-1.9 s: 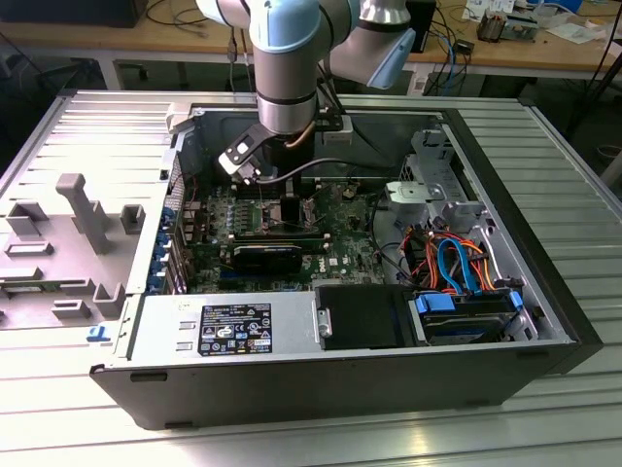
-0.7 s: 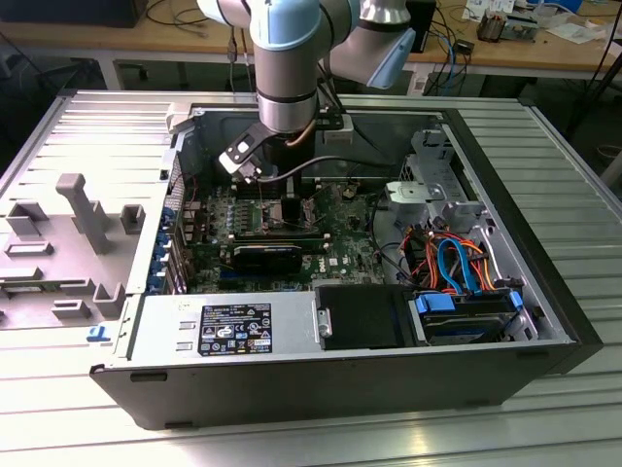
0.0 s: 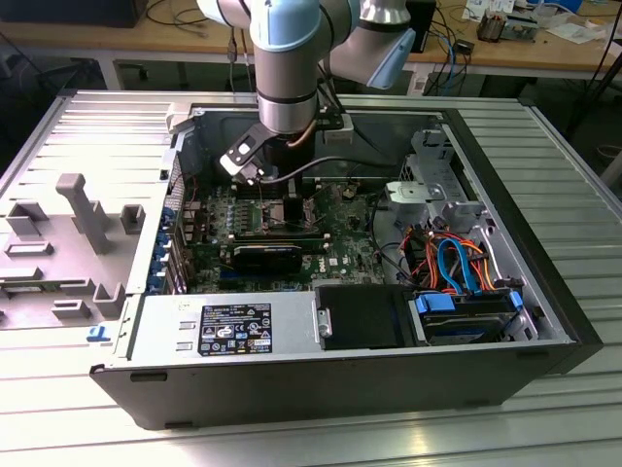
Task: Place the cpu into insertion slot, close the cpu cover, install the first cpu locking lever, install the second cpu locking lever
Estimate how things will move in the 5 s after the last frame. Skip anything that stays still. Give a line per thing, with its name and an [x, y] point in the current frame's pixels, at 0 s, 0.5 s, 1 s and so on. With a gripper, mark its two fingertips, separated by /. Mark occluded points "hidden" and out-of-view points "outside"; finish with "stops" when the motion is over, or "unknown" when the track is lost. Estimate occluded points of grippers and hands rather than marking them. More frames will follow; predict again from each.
gripper: [292, 227]/[290, 205] [292, 225]/[290, 203] [292, 218]/[290, 202] [291, 211]/[291, 208] [291, 209]/[291, 209] [291, 209]/[291, 209] [291, 209]/[291, 209] [291, 209]/[291, 208] [292, 202]/[292, 202] stops

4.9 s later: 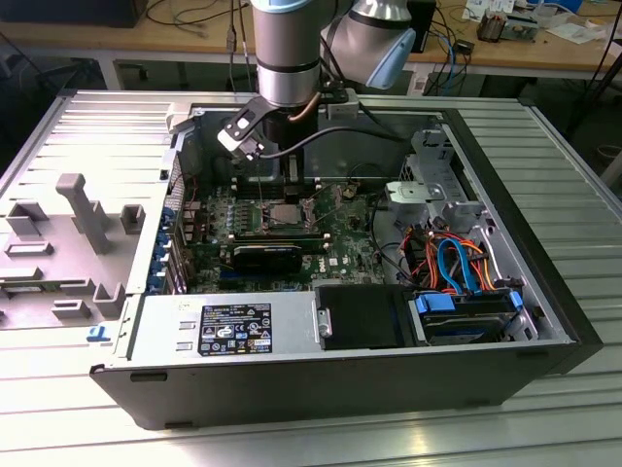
gripper: [292, 202]/[292, 202] [294, 201]/[294, 201] [294, 198]/[294, 198] [296, 198]/[296, 198] [296, 198]/[296, 198] [301, 197]/[301, 197] [306, 191]/[306, 190] [316, 190]/[316, 190] [319, 188]/[319, 188] [334, 188]/[334, 187] [348, 187]/[348, 187]

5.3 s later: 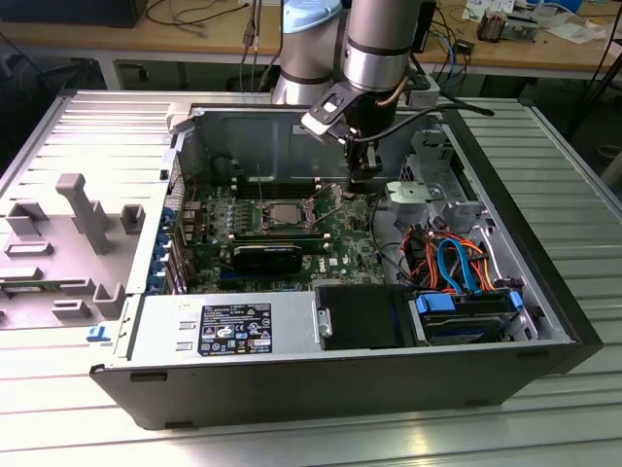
gripper: [353, 189]/[353, 189] [352, 195]/[351, 195] [348, 197]/[348, 197] [344, 198]/[344, 197] [342, 198]/[342, 198] [341, 198]/[341, 198] [341, 198]/[341, 198] [339, 198]/[339, 198] [337, 198]/[337, 198] stops

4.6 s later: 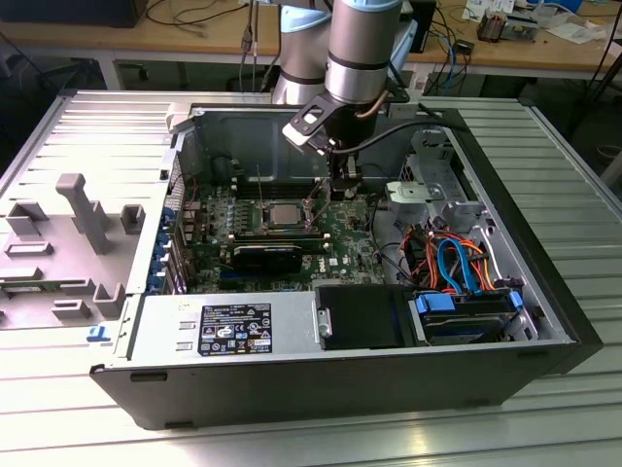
gripper: [335, 198]/[335, 198] [333, 199]/[333, 198] [331, 199]/[331, 199] [329, 199]/[329, 199] [328, 199]/[328, 199] [326, 200]/[326, 199] [326, 200]/[326, 199] stops

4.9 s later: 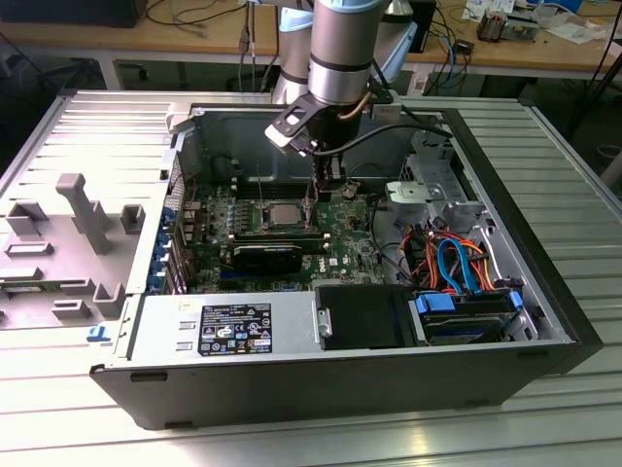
metal CPU socket cover: [310, 198] [310, 198] [309, 198] [309, 198] [308, 198] [303, 202] [297, 206] [291, 211] [287, 214] stops

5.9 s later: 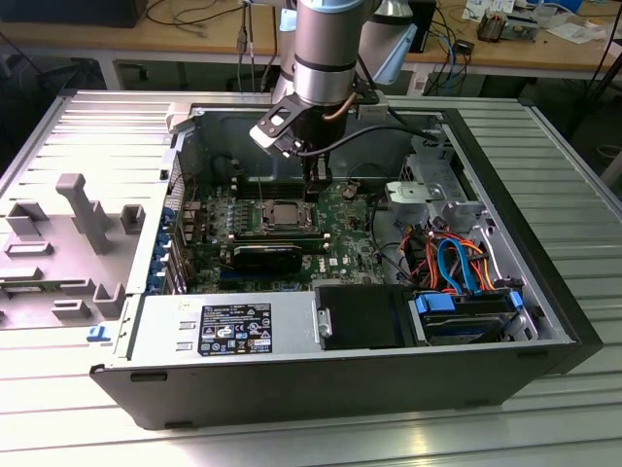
gripper: [310, 200]/[310, 200] [310, 201]/[310, 200] [310, 201]/[310, 200] [310, 201]/[310, 200] [300, 202]/[300, 201] [278, 204]/[278, 204] [270, 213]/[270, 212] [270, 211]/[270, 211] [267, 214]/[267, 213] [267, 212]/[267, 212] [276, 207]/[276, 207]

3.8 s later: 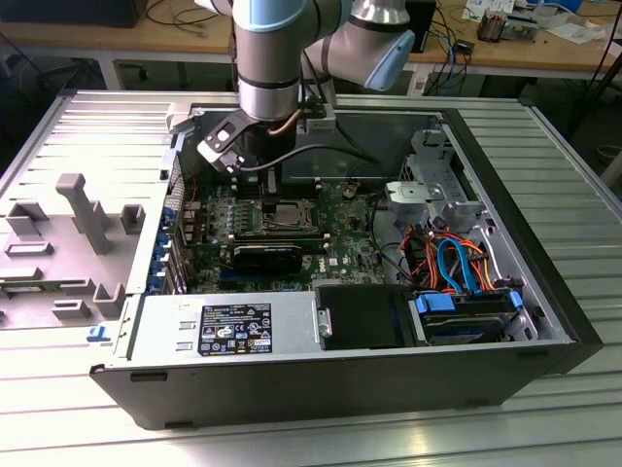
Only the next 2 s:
gripper: [269, 211]/[269, 211] [267, 215]/[267, 214] [271, 208]/[271, 208] [280, 206]/[279, 206] [283, 206]/[283, 206]

